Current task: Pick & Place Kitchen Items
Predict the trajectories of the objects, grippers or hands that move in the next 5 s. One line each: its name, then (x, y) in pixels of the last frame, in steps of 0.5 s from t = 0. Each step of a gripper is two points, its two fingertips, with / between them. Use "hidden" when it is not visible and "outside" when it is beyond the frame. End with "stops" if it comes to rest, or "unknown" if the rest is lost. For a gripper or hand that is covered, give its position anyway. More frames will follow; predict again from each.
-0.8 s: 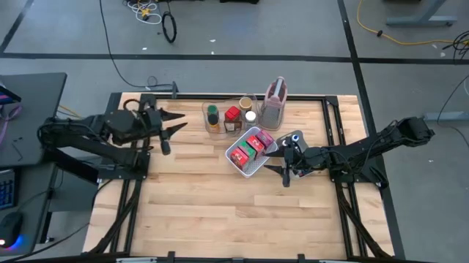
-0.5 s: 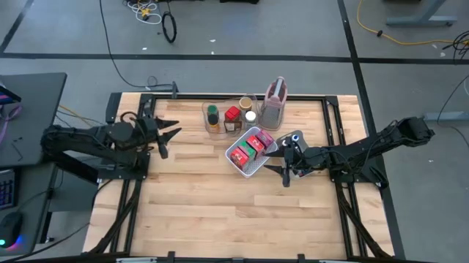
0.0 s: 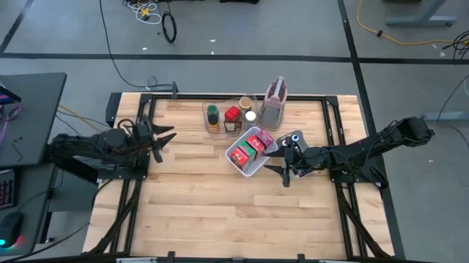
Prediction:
robot's left gripper: (174, 126)/(177, 132) (179, 150)/(178, 157) (183, 145)/(184, 152) stops
robot's right gripper: (264, 166)/(265, 156) (264, 166)/(265, 156) (264, 166)/(265, 156) (283, 169)/(281, 158) (292, 160)/(291, 149) (297, 159)/(296, 148) (297, 156)/(297, 146) stops

